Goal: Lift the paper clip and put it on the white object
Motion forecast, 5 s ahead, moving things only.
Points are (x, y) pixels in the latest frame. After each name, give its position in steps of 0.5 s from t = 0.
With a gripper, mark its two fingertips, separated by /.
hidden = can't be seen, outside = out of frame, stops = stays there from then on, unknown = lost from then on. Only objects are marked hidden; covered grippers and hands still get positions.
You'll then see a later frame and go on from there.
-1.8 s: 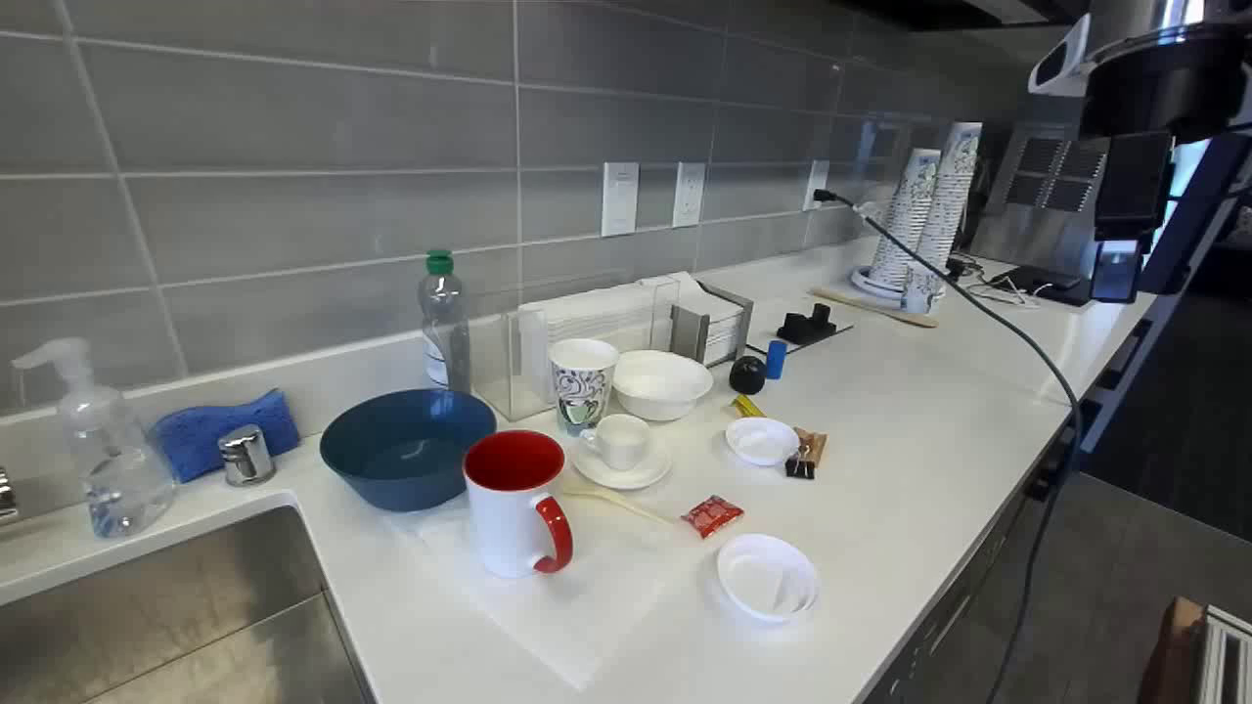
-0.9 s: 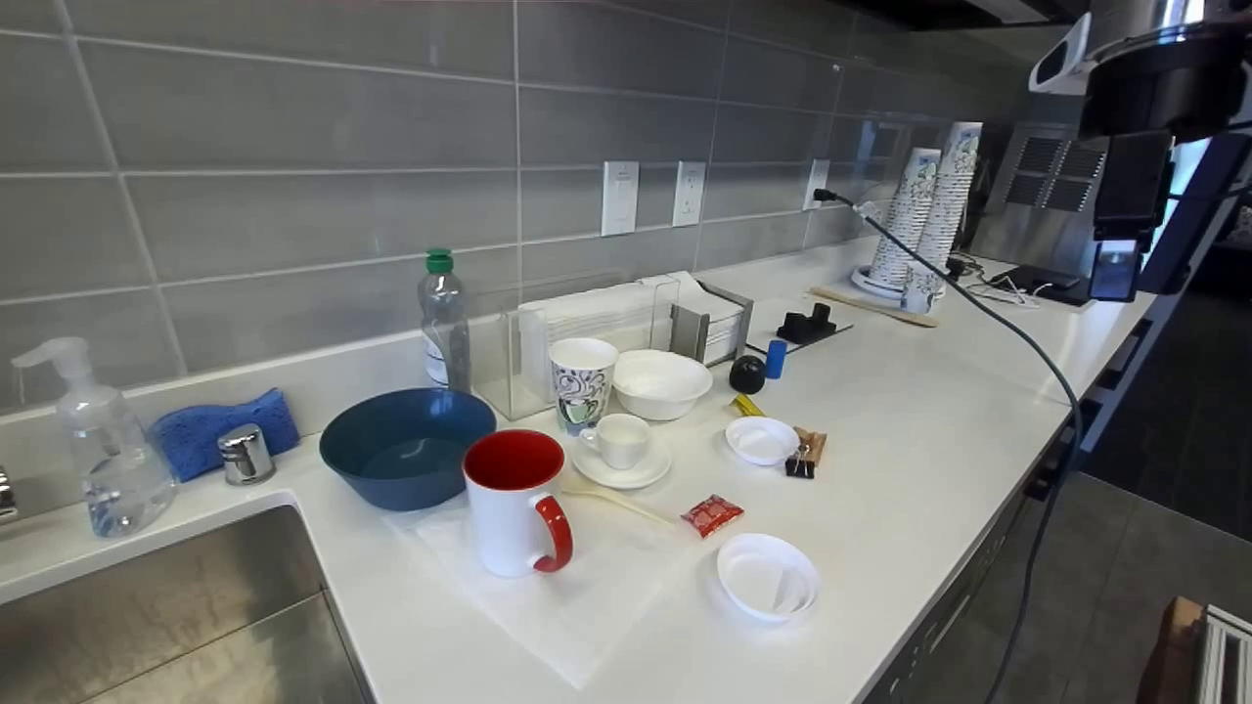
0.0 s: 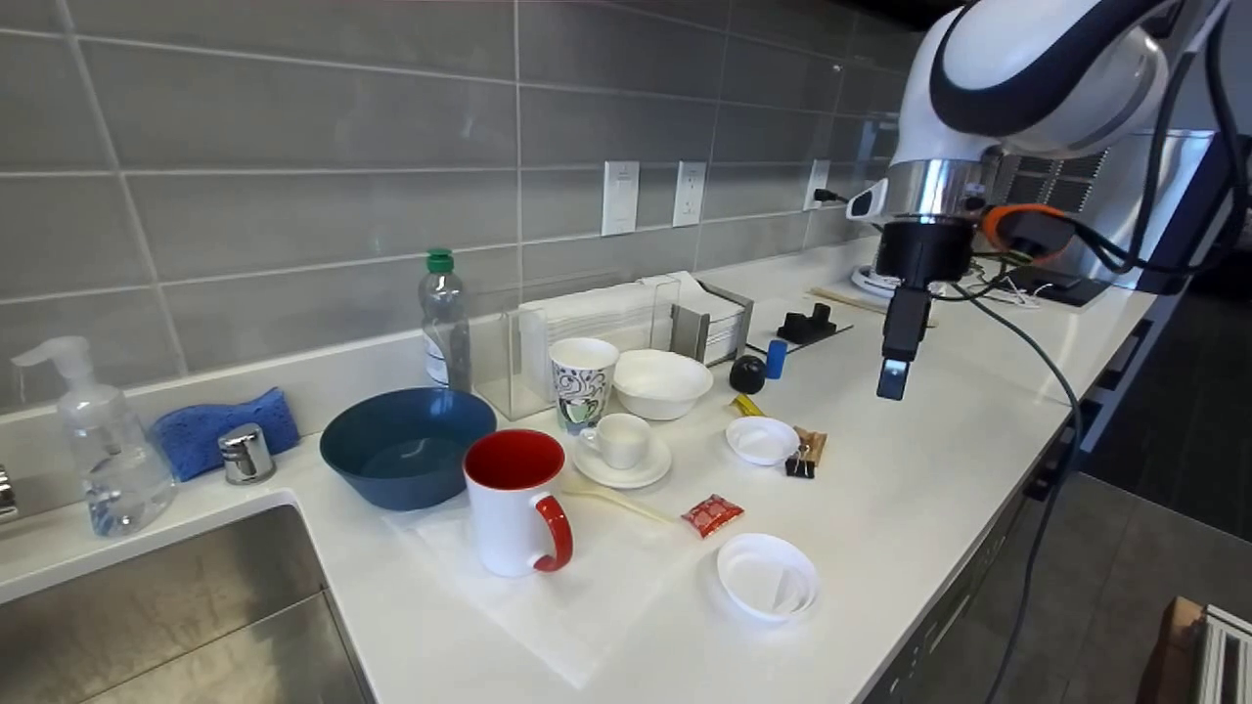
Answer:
black binder clip: (800, 465) (800, 465) (800, 465) (800, 466) (803, 468) (804, 472) (804, 474) (804, 477) (804, 484) (803, 479) (809, 437)
gripper: (894, 384)/(890, 397) (841, 413)/(844, 430) (803, 432)/(804, 449) (790, 450)/(791, 461) (799, 449)/(801, 459) (807, 450)/(809, 457) (810, 453)/(812, 459) (808, 457)/(810, 463) (808, 470)/(810, 475) (807, 470)/(807, 471) (813, 431)/(813, 432)

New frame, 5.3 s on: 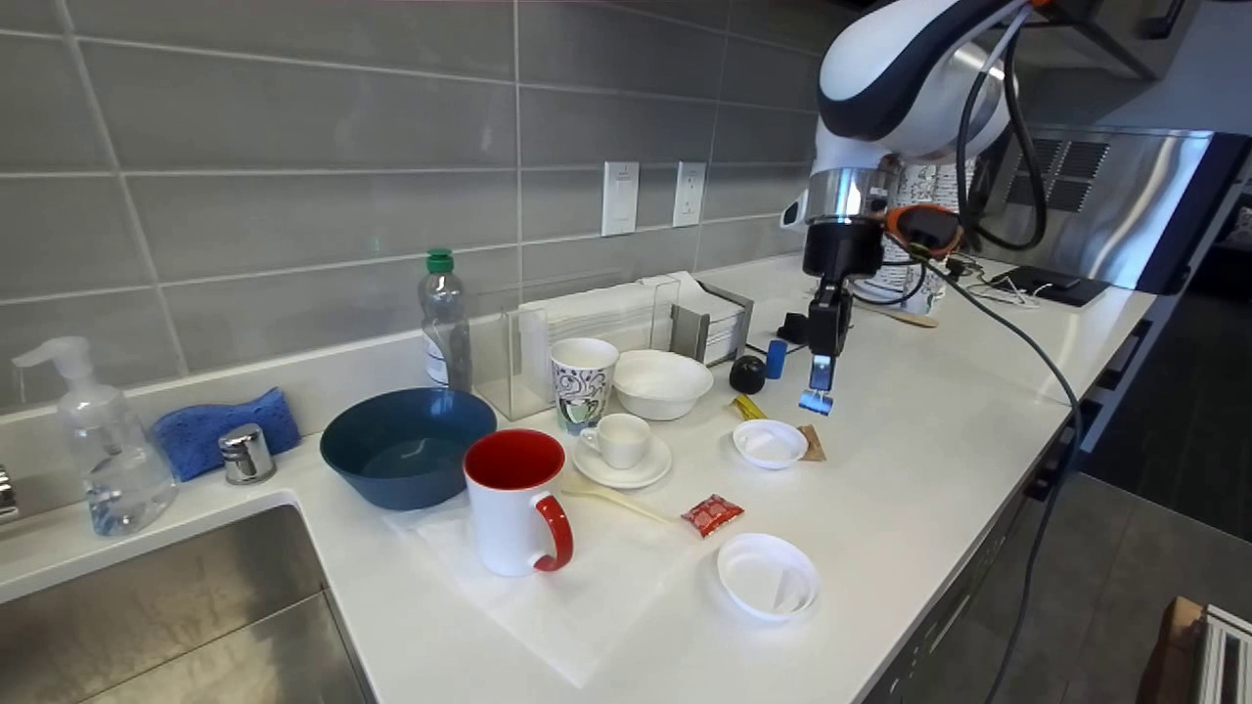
black binder clip: (816, 401) (811, 355) (800, 344) (814, 320) (839, 286) (814, 303) (789, 321) (770, 334) stops
gripper: (822, 390)/(822, 391) (817, 345)/(816, 345) (807, 334)/(806, 334) (830, 305)/(829, 304) (848, 278)/(847, 277) (825, 294)/(824, 293) (787, 317)/(786, 316) (779, 333)/(775, 330) (782, 333)/(760, 311) (849, 315)/(806, 287) (849, 277)/(806, 255)

